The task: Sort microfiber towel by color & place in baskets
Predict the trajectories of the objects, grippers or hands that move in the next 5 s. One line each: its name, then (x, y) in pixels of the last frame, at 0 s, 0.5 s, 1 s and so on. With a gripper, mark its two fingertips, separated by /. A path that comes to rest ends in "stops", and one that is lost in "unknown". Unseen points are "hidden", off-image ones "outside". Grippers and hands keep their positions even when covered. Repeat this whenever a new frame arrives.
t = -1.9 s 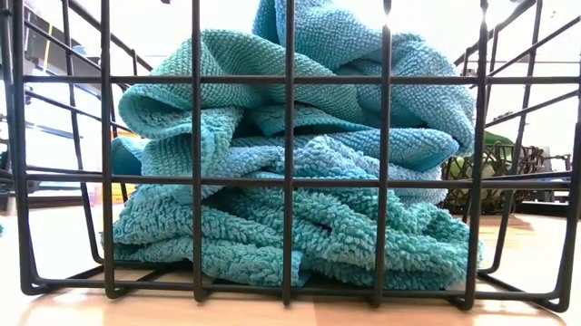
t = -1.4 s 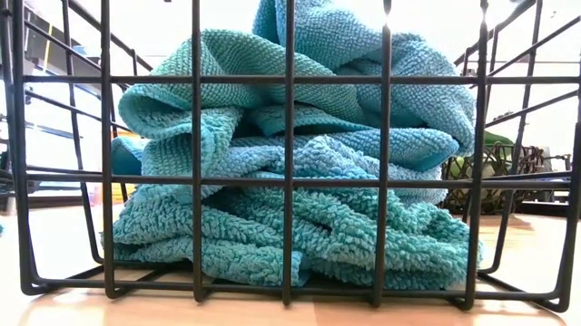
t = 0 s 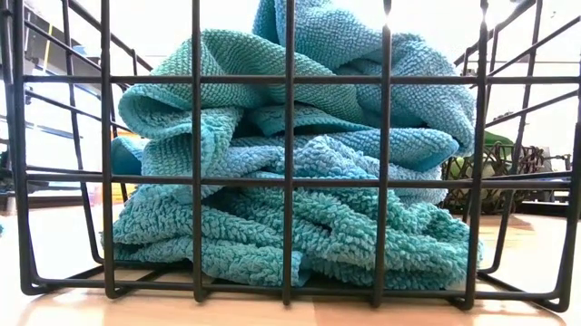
teal microfiber towel: (1, 230) (1, 230) (1, 230) (1, 228) (1, 226) (136, 4) hidden hidden hidden hidden (302, 16)

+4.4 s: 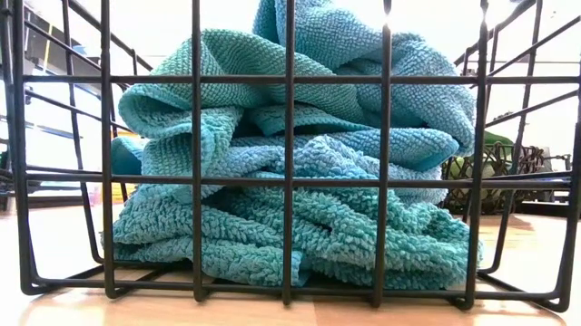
teal microfiber towel: hidden (304, 9) (295, 41) (289, 58) (290, 38) stops
robot's left gripper: outside outside (294, 115)/(294, 115) (283, 133)/(279, 127) (250, 22)/outside outside outside outside outside (157, 2)/(156, 2) (151, 27)/(151, 27)

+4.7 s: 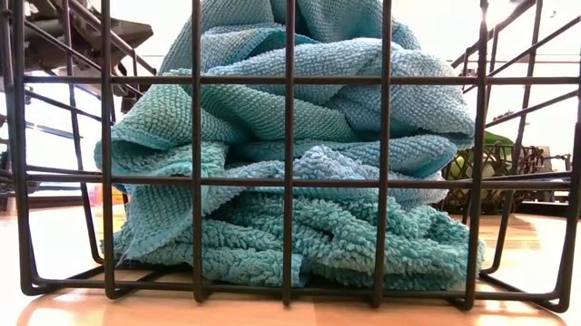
robot's right gripper: outside (432, 0)/(432, 0) (461, 22)/(461, 22) (476, 33)/(476, 33) (481, 103)/(481, 103) stops

